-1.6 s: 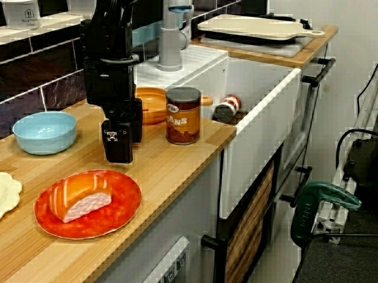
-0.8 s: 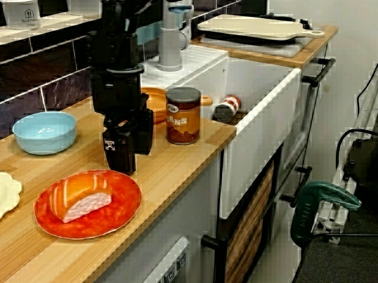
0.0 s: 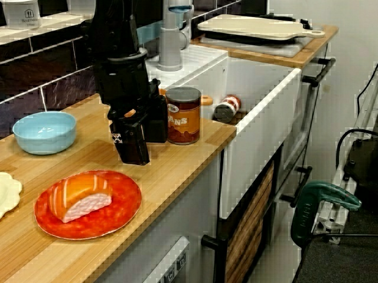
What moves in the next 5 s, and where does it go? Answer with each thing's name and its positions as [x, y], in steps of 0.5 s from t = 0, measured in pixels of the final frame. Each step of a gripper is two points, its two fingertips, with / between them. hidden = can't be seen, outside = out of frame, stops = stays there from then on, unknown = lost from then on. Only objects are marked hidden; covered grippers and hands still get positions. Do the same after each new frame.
can of beans: [183, 116] [183, 116] [183, 116] [183, 116] [183, 116] [183, 116] [183, 116] [177, 118] [167, 121] [157, 124] [153, 126]
black robot gripper: [137, 162]/[156, 141] [148, 140]/[166, 120] [159, 118]/[177, 99] [170, 96]/[187, 77] [190, 83]/[205, 68] [206, 77]/[220, 67] [205, 92]/[215, 84] [193, 103]/[201, 96] [176, 109]/[183, 104] [153, 117]/[159, 112] [123, 126]/[129, 121]

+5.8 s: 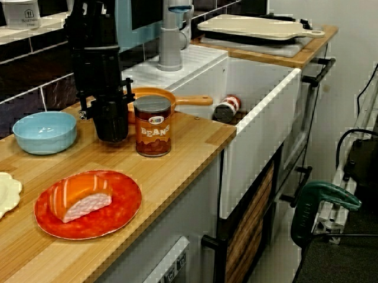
can of beans: [153, 126] [159, 126] [165, 126] [171, 126] [172, 126] [172, 126] [172, 126] [172, 126] [172, 126] [170, 123] [166, 118]
black robot gripper: [112, 140]/[117, 135] [105, 139]/[111, 134] [98, 137]/[104, 132] [92, 136]/[98, 131] [104, 146]/[111, 141] [122, 160]/[128, 154] [139, 173]/[145, 167] [155, 164]/[161, 158] [170, 155]/[176, 149] [175, 148]/[181, 142] [173, 142]/[178, 137]

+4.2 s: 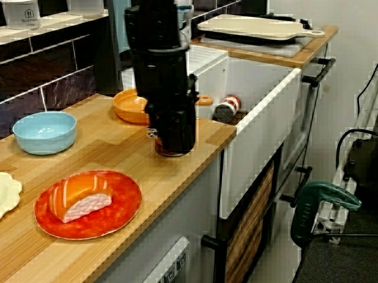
can of beans: [172, 126] [168, 121] [164, 116] [160, 112] [158, 111] [156, 110] [161, 108] [168, 106] [175, 103] hidden hidden
black robot gripper: [177, 152]/[182, 146] [174, 146]/[180, 140] [172, 140]/[177, 135] [167, 134]/[173, 130] [154, 131]/[159, 127] [140, 129]/[146, 124] [146, 125]/[152, 120] [157, 121]/[162, 116] [168, 117]/[172, 113] [170, 102]/[175, 98] [173, 87]/[177, 83]

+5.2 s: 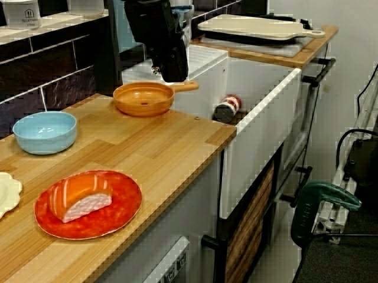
orange frying pan: [149, 98] [149, 98] [149, 98] [149, 98] [149, 98] [149, 98] [149, 98] [149, 98] [148, 98] [148, 99] [142, 102]
black robot gripper: [174, 81]/[178, 77] [174, 86]/[177, 79] [174, 90]/[175, 80] [174, 95]/[173, 81] [168, 103]/[167, 88] [162, 111]/[162, 95] [160, 117]/[160, 101] [159, 124]/[159, 106] [153, 128]/[152, 108] [145, 131]/[145, 109] [132, 132]/[133, 111]

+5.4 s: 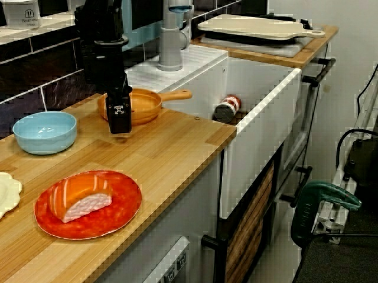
orange frying pan: [136, 106] [132, 107] [128, 109] stops
black robot gripper: [121, 131]/[123, 113] [111, 132]/[114, 113] [101, 133]/[105, 114] [104, 134]/[108, 115] [110, 134]/[117, 114] [111, 130]/[125, 110] [112, 126]/[132, 107] [97, 125]/[124, 108] [83, 124]/[116, 108] [83, 126]/[114, 109] [92, 130]/[115, 111]

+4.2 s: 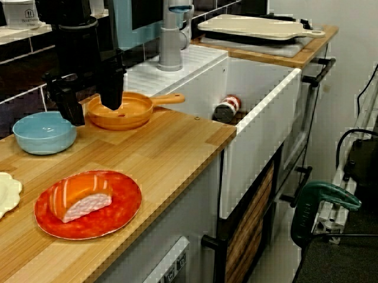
orange frying pan: [127, 110] [127, 110] [127, 110] [127, 110] [127, 110] [127, 110] [127, 110] [127, 110] [128, 109] [132, 109] [136, 108]
black robot gripper: [77, 124]/[113, 108] [86, 128]/[114, 110] [95, 131]/[116, 112] [105, 134]/[119, 114] [112, 134]/[122, 113] [114, 134]/[123, 114] [116, 135]/[124, 115] [117, 136]/[124, 115] [118, 137]/[124, 118] [121, 132]/[125, 119] [123, 127]/[125, 121]

